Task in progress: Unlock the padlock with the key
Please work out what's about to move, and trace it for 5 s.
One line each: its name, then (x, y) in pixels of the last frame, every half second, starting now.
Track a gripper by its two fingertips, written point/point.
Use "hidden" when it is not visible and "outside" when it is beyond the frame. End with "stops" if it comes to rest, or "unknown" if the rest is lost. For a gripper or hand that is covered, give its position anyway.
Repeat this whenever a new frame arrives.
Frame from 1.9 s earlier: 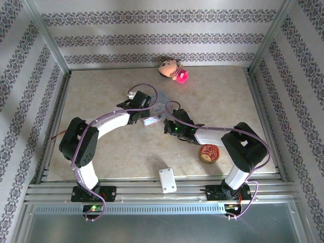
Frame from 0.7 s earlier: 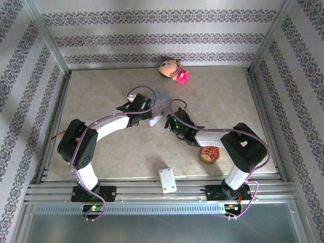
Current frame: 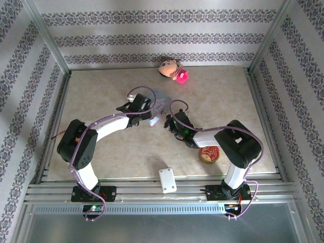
small dark padlock: (165, 113) (165, 112) (164, 112) (164, 112) (164, 112) (164, 111) (165, 111) (165, 111) (165, 111) (168, 113) (172, 114)

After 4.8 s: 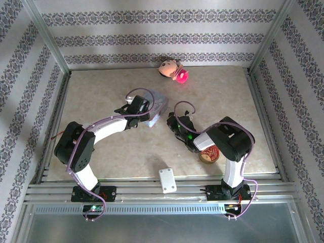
light blue tin box: (153, 107) (152, 108) (152, 108) (153, 106) (155, 99) (158, 95) (159, 94) (161, 93) stops
small dark padlock: (169, 113) (175, 114) (181, 117) (185, 120) (184, 120) (183, 119) (184, 120) stops
robot's left gripper: (134, 116)/(145, 114) (127, 117)/(141, 113) (128, 115)/(142, 109) (136, 113)/(146, 107) (137, 101)/(146, 96) (140, 89)/(148, 84) (145, 84)/(152, 77) (135, 88)/(145, 80) (121, 97)/(132, 88) (112, 102)/(124, 93) (94, 120)/(110, 113)
robot's right gripper: (169, 118)/(169, 118) (176, 121)/(176, 121) (181, 124)/(181, 124) (186, 126)/(186, 126) (186, 127)/(186, 127) (184, 124)/(184, 124) (187, 125)/(187, 125) (187, 126)/(187, 126) (187, 127)/(187, 127) (186, 127)/(190, 128) (196, 116)/(209, 120)

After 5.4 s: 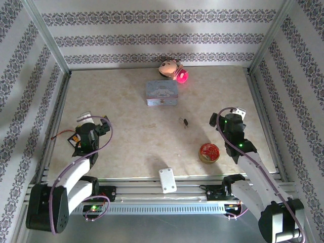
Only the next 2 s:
robot's left gripper: (85, 123)/(103, 117) (88, 119)/(105, 116) (99, 112)/(115, 114) stops
robot's right gripper: (217, 115)/(234, 122) (221, 113)/(240, 118) (217, 114)/(235, 118) (215, 114)/(232, 117) (210, 109)/(227, 109)

